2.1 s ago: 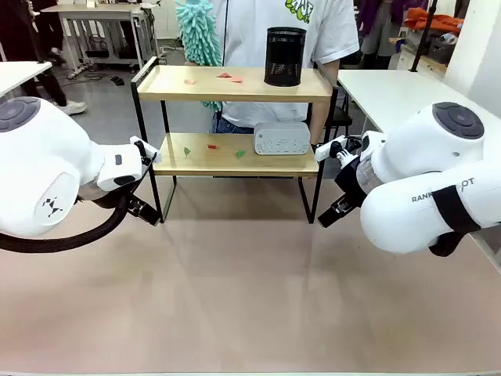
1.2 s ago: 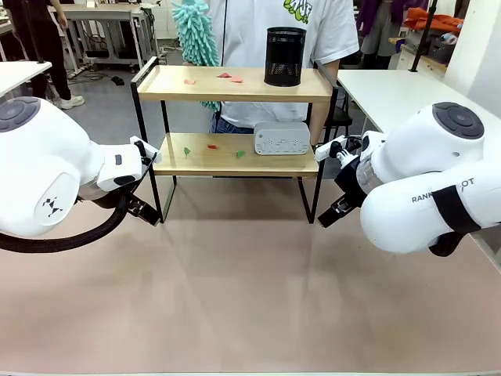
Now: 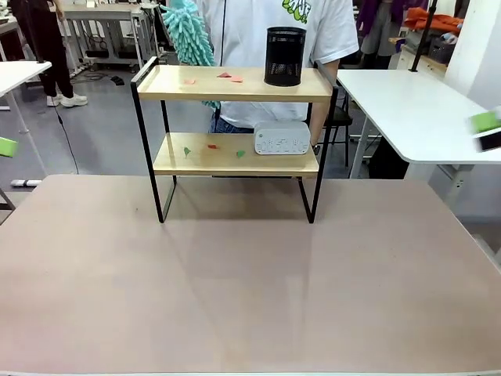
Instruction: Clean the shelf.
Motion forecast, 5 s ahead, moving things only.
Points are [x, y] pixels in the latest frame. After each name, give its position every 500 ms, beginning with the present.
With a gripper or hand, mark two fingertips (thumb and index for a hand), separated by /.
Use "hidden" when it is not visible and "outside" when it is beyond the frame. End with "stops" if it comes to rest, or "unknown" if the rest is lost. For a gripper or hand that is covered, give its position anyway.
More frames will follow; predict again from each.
turquoise microfiber duster: [189, 34] [182, 31] [133, 31] [90, 73] [92, 112] [92, 108] [92, 99] [92, 91] [90, 84] [89, 81] [88, 79]
hand on the left: [182, 63]/[194, 70] [176, 60]/[189, 69] [142, 62]/[146, 73] [125, 75]/[118, 91] [117, 94]/[115, 116] [117, 90]/[115, 113] [117, 85]/[114, 109] [117, 79]/[112, 104] [116, 75]/[111, 100] stops
robot's left gripper: [30, 158]/[30, 155] outside outside outside outside outside outside/[5, 67] outside/[9, 69] [30, 40]/[44, 91] [57, 42]/[65, 93] [59, 40]/[60, 90]
robot's right gripper: [466, 150]/[456, 131] outside outside outside stops

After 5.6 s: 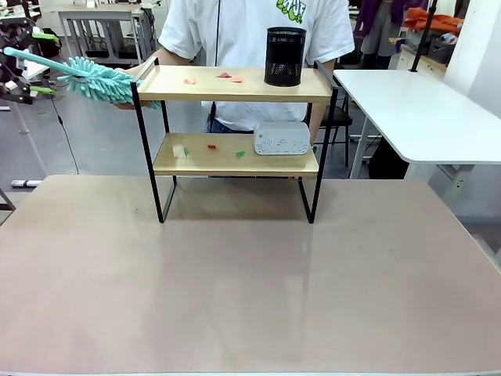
turquoise microfiber duster: [87, 77] [87, 76] [84, 72] [82, 68] [72, 56] [46, 89] [19, 121] [17, 136] [20, 146] stops
hand on the left: [114, 70]/[108, 96] [114, 70]/[108, 96] [109, 85]/[112, 112] [103, 99]/[116, 128] [121, 139]/[139, 154] outside outside outside outside outside outside
hand on the right: outside outside outside outside outside outside outside outside [270, 120]/[277, 127] [260, 100]/[268, 105] [249, 45]/[255, 47]
robot's left gripper: [69, 56]/[69, 79] [69, 63]/[69, 71] [68, 64]/[68, 70] [68, 65]/[68, 72] [24, 65]/[26, 73] outside outside outside stops

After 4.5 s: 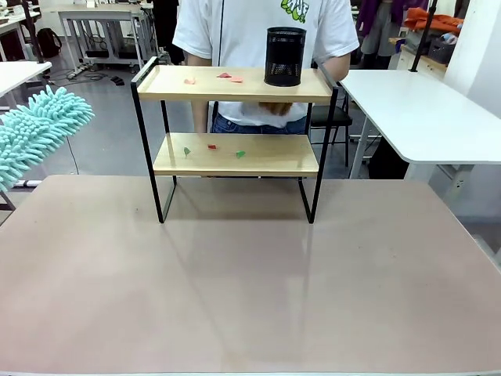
turquoise microfiber duster: [20, 146] [20, 146] [25, 150] [53, 166] [81, 183] [97, 188] [106, 184] [117, 175] [134, 165] [151, 158] [160, 163]
white power strip: hidden hidden [245, 12] [249, 11] [252, 9] [260, 7] [267, 5] [265, 4] stops
hand on the right: [260, 100]/[268, 105] [249, 45]/[255, 47] [242, 1]/[245, 1] [245, 1]/[247, 3] [249, 0]/[249, 5] [257, 0]/[255, 4] [264, 0]/[263, 3] [262, 0]/[260, 2] stops
robot's left gripper: outside outside outside outside outside [48, 237]/[46, 238] [59, 235]/[56, 236] [82, 224]/[79, 226] [114, 208]/[109, 209] [143, 203]/[137, 204] [152, 206]/[146, 208]

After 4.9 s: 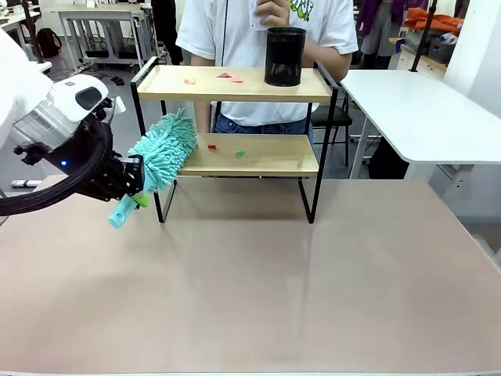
turquoise microfiber duster: [157, 162] [173, 165] [194, 174] [202, 204] [181, 231] [129, 191] [36, 114] [16, 117] [30, 127] stops
white power strip: [262, 5] [263, 5] [263, 6] [263, 7] [264, 8] [264, 8] hidden [270, 133] [275, 136] stops
red square paper scrap: [212, 146] [214, 147] [251, 160] [293, 198] [319, 244] stops
green paper scrap: [240, 154] [240, 154] [264, 167] [281, 178] hidden [283, 243] stops
hand on the right: [259, 0]/[257, 2] [260, 0]/[258, 2] [260, 0]/[257, 4] [260, 0]/[257, 5] [261, 0]/[258, 5] [260, 23]/[260, 30] [257, 80]/[267, 90] [261, 118]/[280, 129] [257, 105]/[289, 117] [272, 12]/[319, 1] [264, 42]/[305, 39]
robot's left gripper: [150, 206]/[145, 207] [163, 207]/[158, 208] [180, 211]/[175, 212] [168, 244]/[165, 243] [119, 261]/[118, 259] [64, 243]/[64, 242] outside outside [9, 131]/[8, 138] [3, 132]/[3, 138] [4, 132]/[3, 138]

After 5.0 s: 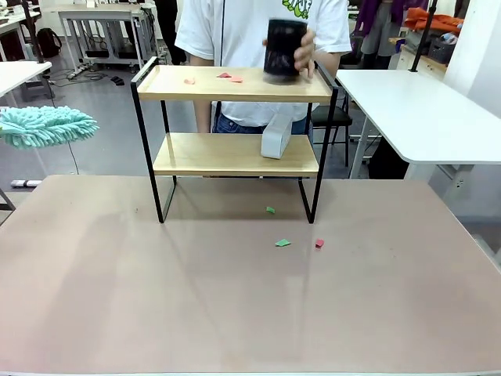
turquoise microfiber duster: [28, 128] [28, 128] [17, 107] [50, 20] [79, 13] [108, 25] [136, 39] [157, 58] [180, 72] [197, 85] [196, 99]
black mesh pen holder: [285, 48] [268, 8] [248, 0] [249, 0] [256, 0] [264, 0] [271, 0] stops
small salmon paper scrap: [189, 81] [189, 81] [189, 81] [189, 81] [189, 81] [189, 81] [191, 81] [197, 80] [215, 84] [240, 148] [245, 235]
red triangular paper scrap: [225, 75] [225, 75] [225, 75] [225, 75] [225, 75] [225, 75] [225, 75] [225, 75] [238, 78] [267, 117] [278, 200]
salmon paper scrap: [236, 80] [236, 80] [236, 80] [236, 80] [236, 80] [236, 80] [236, 80] [236, 80] [242, 82] [253, 126] [256, 216]
hand on the right: [264, 42]/[305, 39] [254, 10]/[266, 8] [236, 0]/[243, 0] [237, 0]/[244, 0] [244, 0]/[251, 0] [252, 0]/[260, 0] [259, 0]/[267, 0] stops
robot's left gripper: [4, 132]/[3, 138] [4, 132]/[3, 138] outside [17, 7]/[16, 15] [67, 24]/[65, 31] [74, 33]/[71, 40] [135, 65]/[130, 70] [155, 91]/[149, 94] [170, 96]/[165, 99] [168, 112]/[164, 114] [132, 124]/[131, 125]

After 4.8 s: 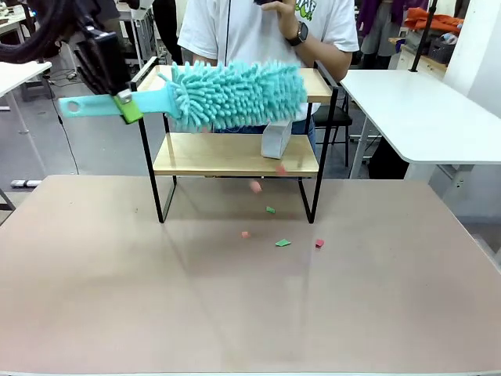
turquoise microfiber duster: [196, 98] [197, 101] [158, 78] [28, 26] [33, 86] [61, 134] [45, 129] [47, 131] [48, 131] [34, 91] [55, 125]
black mesh pen holder: [270, 0] [270, 0] [270, 0] [270, 0] [271, 1] [276, 37] [279, 57] stops
red triangular paper scrap: [281, 170] [273, 244] stops
salmon paper scrap: [255, 186] [258, 259] stops
hand on the right: [258, 0]/[265, 0] [258, 0]/[265, 0] [257, 0]/[265, 0] [256, 0]/[265, 0] [254, 0]/[270, 2] [254, 27]/[293, 24] [258, 49]/[298, 46] [276, 21]/[318, 9] [307, 137]/[319, 148] [313, 160]/[318, 175] [316, 162]/[323, 177]
robot's left gripper: [142, 121]/[140, 123] [134, 120]/[133, 121] [108, 101]/[108, 103] outside outside [46, 144]/[45, 149] [32, 140]/[31, 145] [34, 141]/[33, 147] [34, 141]/[33, 147] outside outside
robot's right gripper: outside outside outside outside outside outside outside outside outside outside [487, 181]/outside

